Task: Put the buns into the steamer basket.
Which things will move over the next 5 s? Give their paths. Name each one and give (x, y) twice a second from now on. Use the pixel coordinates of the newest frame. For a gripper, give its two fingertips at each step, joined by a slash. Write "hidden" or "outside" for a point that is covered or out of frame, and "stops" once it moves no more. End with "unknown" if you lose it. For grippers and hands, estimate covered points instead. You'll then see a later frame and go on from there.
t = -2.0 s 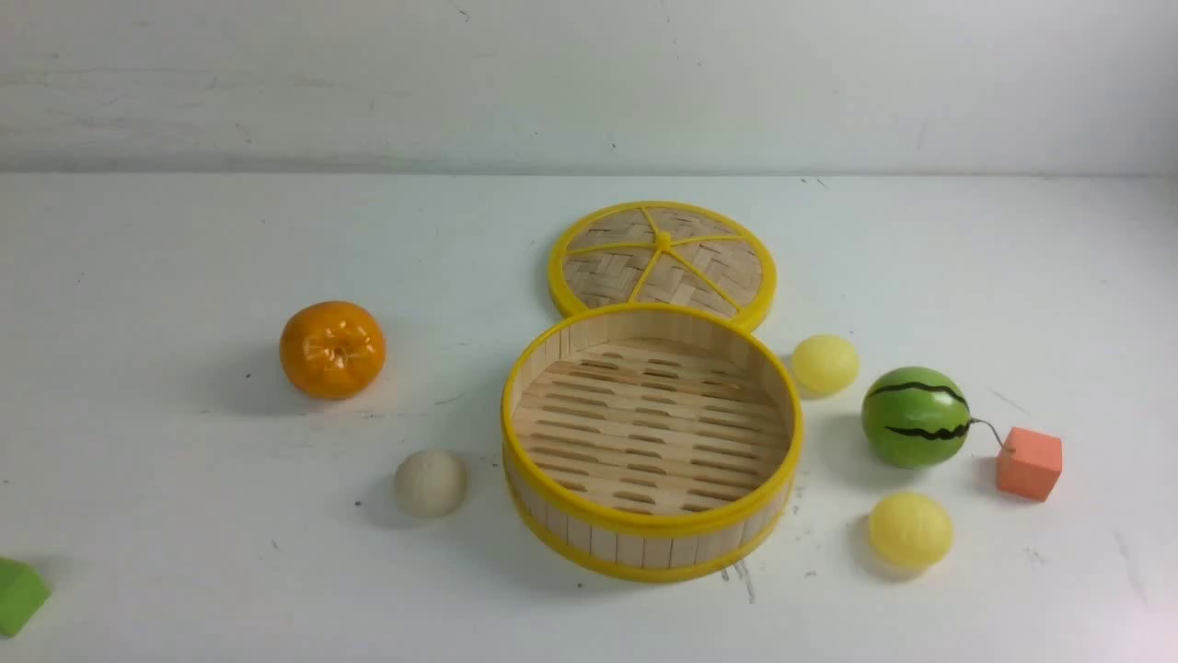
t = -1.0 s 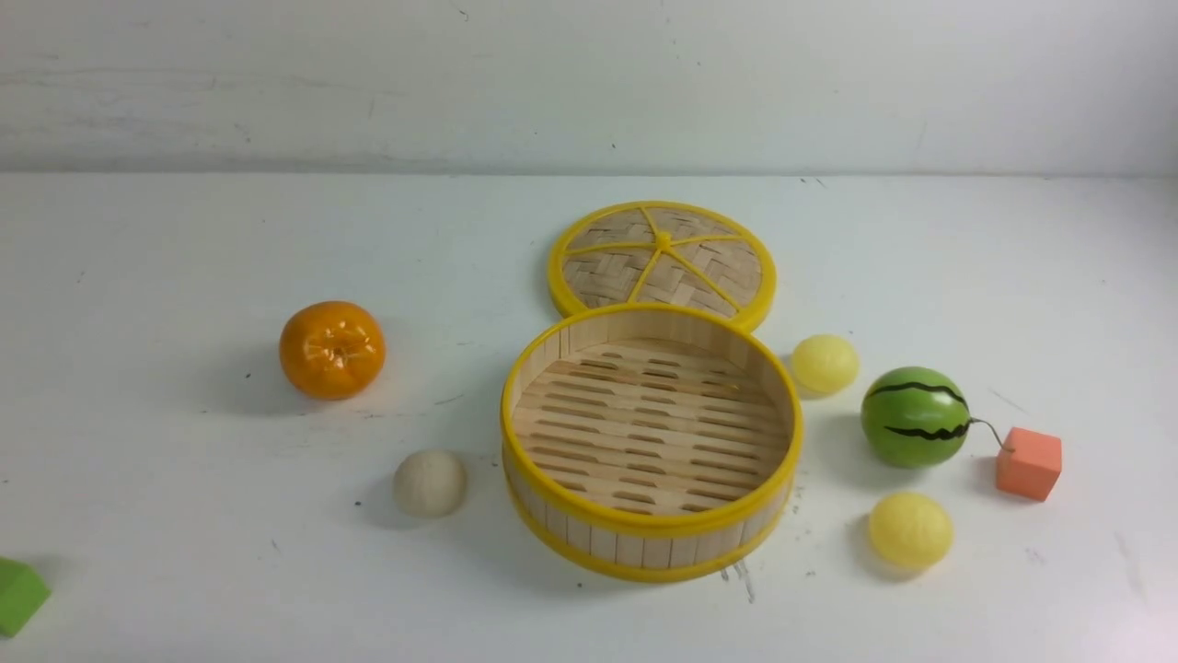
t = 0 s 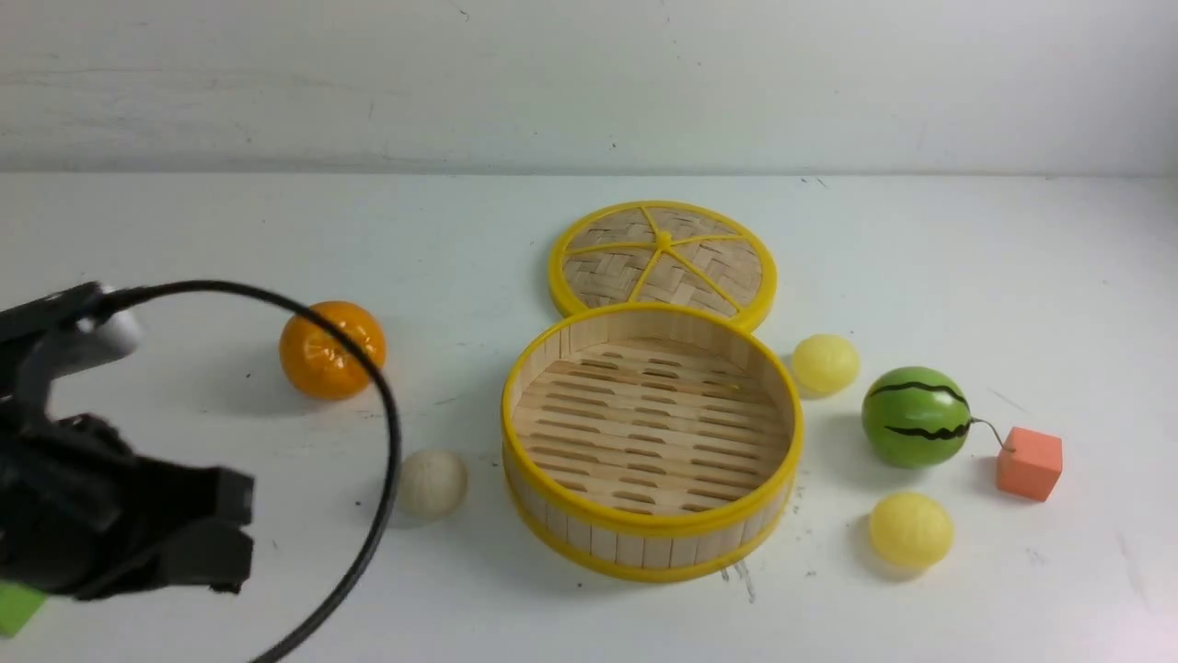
white bun: (431, 483) (431, 483) (431, 483) (431, 482) (433, 481) (434, 485) (436, 485) (433, 485) (429, 481) (439, 475) (490, 439)
robot's left gripper: (222, 564)/(222, 564) (427, 469)/(427, 469) (409, 438)/(438, 442) (420, 445)/(458, 450) (425, 447)/(443, 450) (408, 457)/(451, 464) (422, 455)/(464, 461) (418, 446)/(462, 452) (415, 442)/(458, 450) (416, 463)/(457, 471) (430, 426)/(431, 426)

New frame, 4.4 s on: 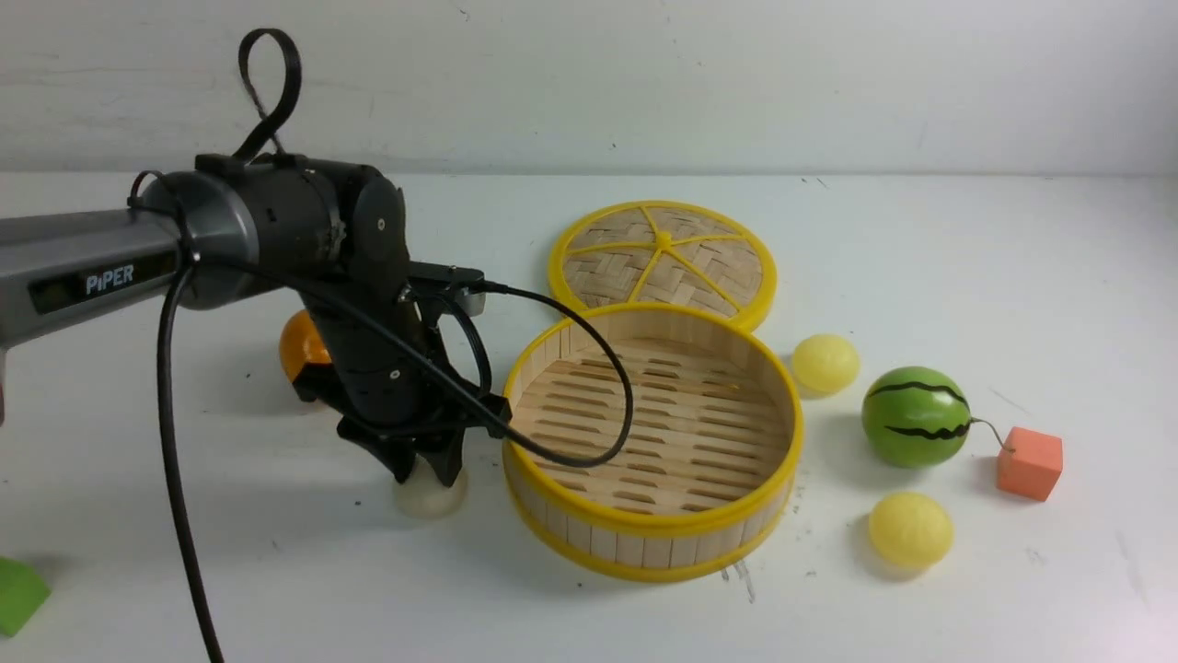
white bun: (429, 483) (480, 446) (530, 410) (571, 381) stops
robot's left gripper: (415, 461)/(457, 470) (431, 463)/(432, 463) (575, 344)/(576, 344) (551, 352)/(599, 369) (463, 217)/(463, 217) (344, 544)/(344, 544) outside outside stops
robot's right gripper: outside outside outside outside outside outside outside outside (953, 522)/(989, 516) (893, 526)/(931, 519) (880, 515)/(917, 513)

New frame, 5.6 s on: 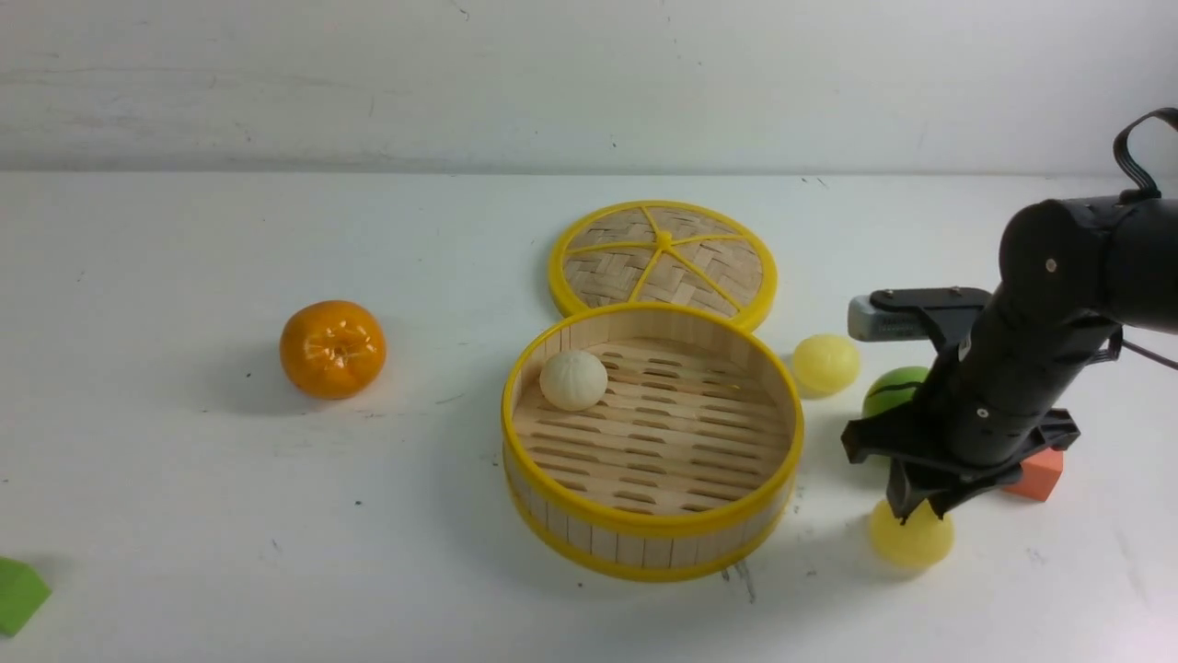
yellow bun: (911, 530) (858, 472) (806, 413) (711, 378) (688, 372) (685, 372) (683, 372) (683, 372) (683, 372) (683, 372) hidden
yellow bun: (825, 363) hidden hidden (825, 363) (825, 363) (825, 363) (826, 363) (827, 364) (812, 356) (758, 375) (685, 460)
robot's right gripper: (889, 510)/(927, 506) (892, 516)/(908, 515) (847, 437)/(849, 436) (691, 348)/(693, 348) (657, 318)/(711, 309) (842, 310)/(886, 310) (805, 342)/(843, 342) (817, 343)/(836, 343) (838, 339)/(840, 338) (706, 389)/(709, 389) (662, 425)/(698, 414)

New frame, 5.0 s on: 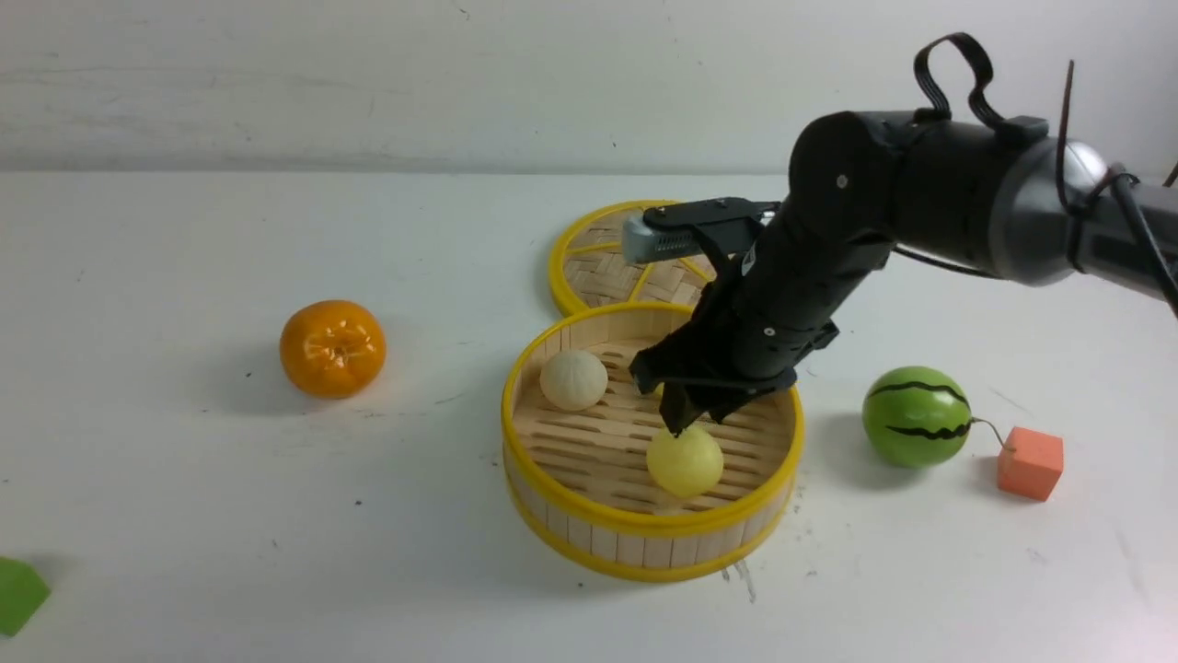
robot's left gripper: outside outside outside outside outside outside (138, 606)/(172, 616) outside outside outside outside
robot's right gripper: (662, 425)/(698, 414) (869, 401)/(890, 397) (1118, 549)/(1119, 549) outside outside outside stops

